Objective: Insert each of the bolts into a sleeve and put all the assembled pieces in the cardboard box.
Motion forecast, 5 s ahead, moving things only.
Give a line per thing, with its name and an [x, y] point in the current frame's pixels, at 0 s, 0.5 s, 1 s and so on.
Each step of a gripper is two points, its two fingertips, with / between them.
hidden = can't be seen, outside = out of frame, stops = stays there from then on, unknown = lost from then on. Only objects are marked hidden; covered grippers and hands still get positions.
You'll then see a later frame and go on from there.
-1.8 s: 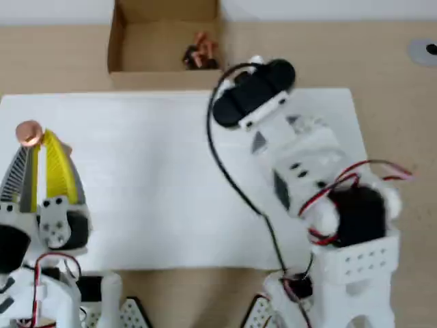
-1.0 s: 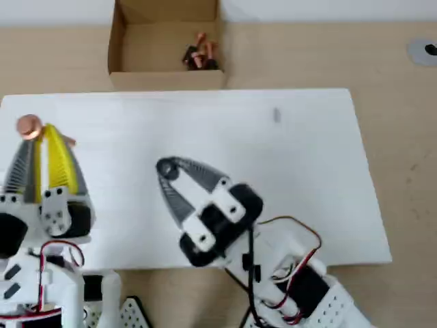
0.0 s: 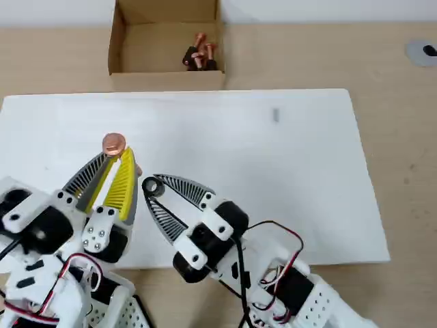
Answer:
copper bolt: [124, 156] [125, 163] [127, 171] [130, 174] [133, 176] [136, 176] [140, 177] [146, 180] [168, 172] [187, 133] [206, 94]
black sleeve: [153, 187] [154, 186] [153, 189] [153, 190] [154, 190] [154, 190] [154, 190] [157, 188] [170, 174] [188, 136] [206, 98]
left gripper: [114, 150]/[129, 147] [114, 159]/[129, 155] [113, 167]/[130, 164] [117, 170]/[133, 167] [120, 171]/[136, 168] [123, 169]/[139, 167] [127, 170]/[144, 168] [131, 173]/[150, 175] [131, 174]/[156, 179] [101, 167]/[118, 168] [71, 161]/[81, 156]
right gripper: [143, 193]/[155, 175] [144, 193]/[156, 174] [143, 195]/[155, 178] [143, 195]/[155, 178] [144, 195]/[155, 178] [145, 196]/[155, 178] [146, 196]/[156, 178] [149, 194]/[158, 176] [162, 178]/[174, 160] [179, 137]/[195, 124] [195, 97]/[216, 88]

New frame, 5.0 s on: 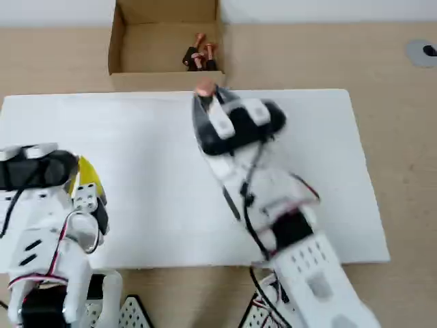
copper bolt: [206, 94] hidden hidden hidden [171, 57] [158, 46] [143, 37] stops
black sleeve: [206, 98] hidden hidden hidden hidden [148, 40] [142, 38] stops
left gripper: [71, 161]/[81, 156] [74, 164]/[83, 161] [74, 165]/[84, 161] [74, 166]/[84, 162] [74, 166]/[85, 163] [75, 166]/[86, 164] [76, 167]/[87, 165] [81, 178]/[91, 175] [81, 185]/[91, 182] [84, 194]/[94, 191] [89, 202]/[98, 200]
right gripper: [195, 97]/[216, 88] [180, 56]/[193, 51] [182, 40]/[195, 36] [177, 49]/[190, 44] [174, 53]/[192, 46] [187, 54]/[208, 48] [212, 70]/[232, 67] [261, 77]/[281, 76] [271, 123]/[289, 121] [276, 163]/[293, 161] [273, 186]/[289, 184]

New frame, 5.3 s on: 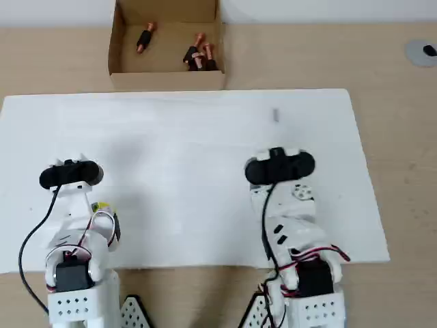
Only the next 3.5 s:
right gripper: [269, 191]/[285, 189] [269, 201]/[283, 199] [268, 210]/[281, 208] stops

